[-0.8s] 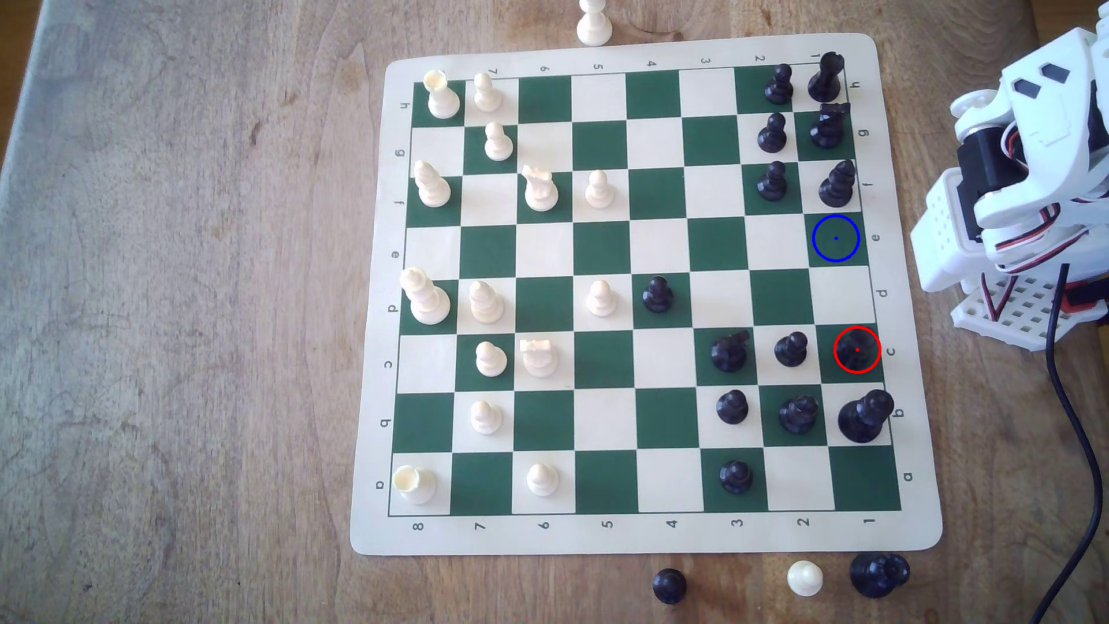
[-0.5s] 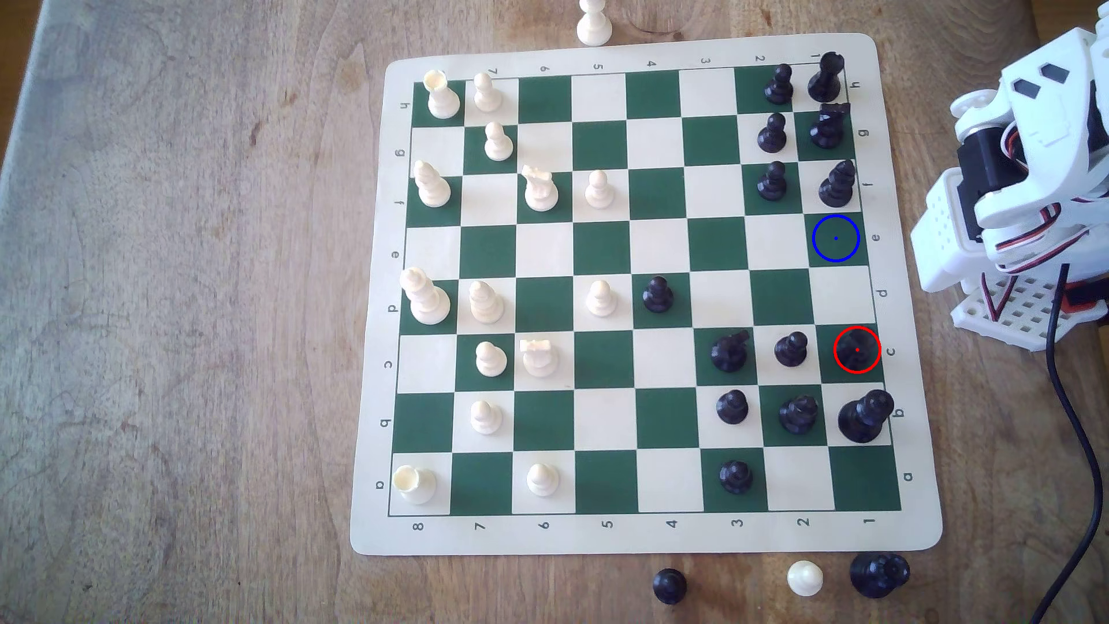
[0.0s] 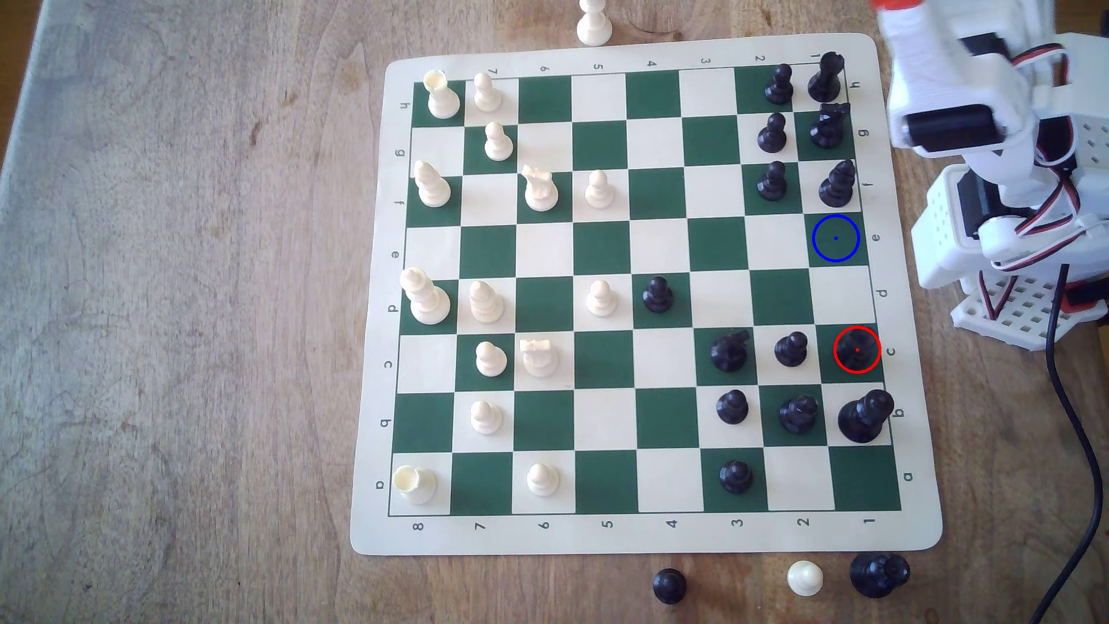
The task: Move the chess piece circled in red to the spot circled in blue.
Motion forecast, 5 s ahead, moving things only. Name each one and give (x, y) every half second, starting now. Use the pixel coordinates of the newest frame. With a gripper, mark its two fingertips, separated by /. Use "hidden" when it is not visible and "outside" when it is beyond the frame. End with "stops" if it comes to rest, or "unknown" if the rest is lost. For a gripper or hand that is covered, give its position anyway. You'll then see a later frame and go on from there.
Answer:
black rook: (854, 352) (854, 352) (854, 352) (854, 352) (854, 352) (854, 352) (854, 352) (854, 352) hidden hidden (865, 318)
gripper: outside (726, 65)/(726, 64) (776, 170)/(776, 166) (858, 294)/(847, 279) (868, 311)/(839, 275) (866, 326)/(839, 293) (869, 343)/(843, 314) (865, 357)/(842, 331) (866, 360)/(845, 338) (875, 358)/(863, 346) (886, 332)/(876, 320)

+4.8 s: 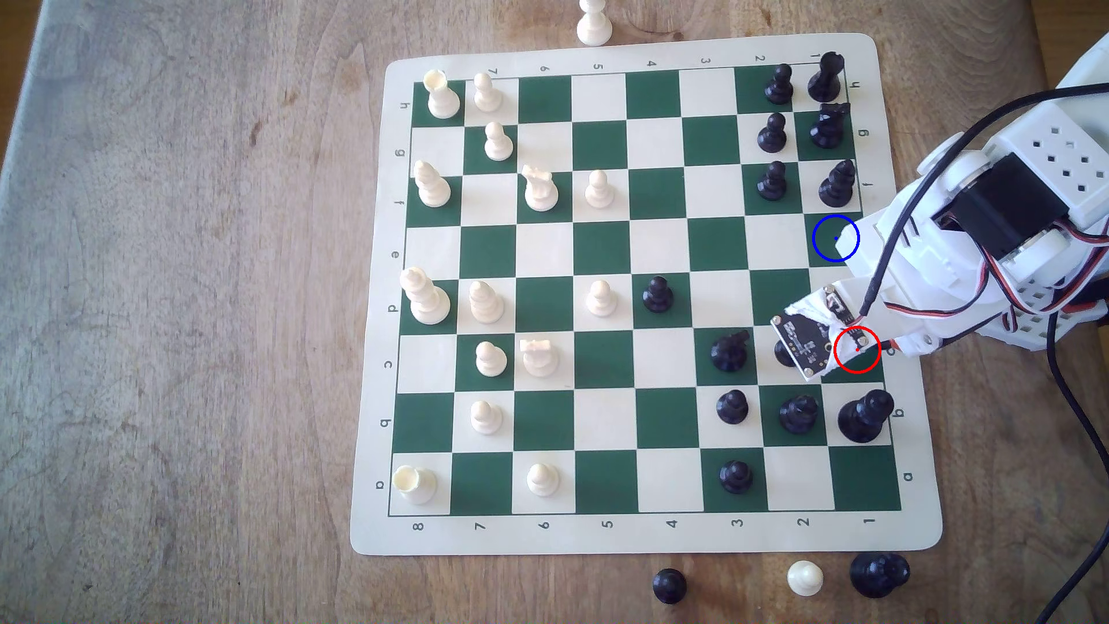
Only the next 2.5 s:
black rook: (872, 340) (856, 286) (840, 232) (837, 234) stops
gripper: (894, 343)/(883, 331) (856, 276)/(851, 262) (836, 238)/(836, 225) (831, 238)/(831, 225) (834, 240)/(833, 226) (838, 240)/(836, 204)

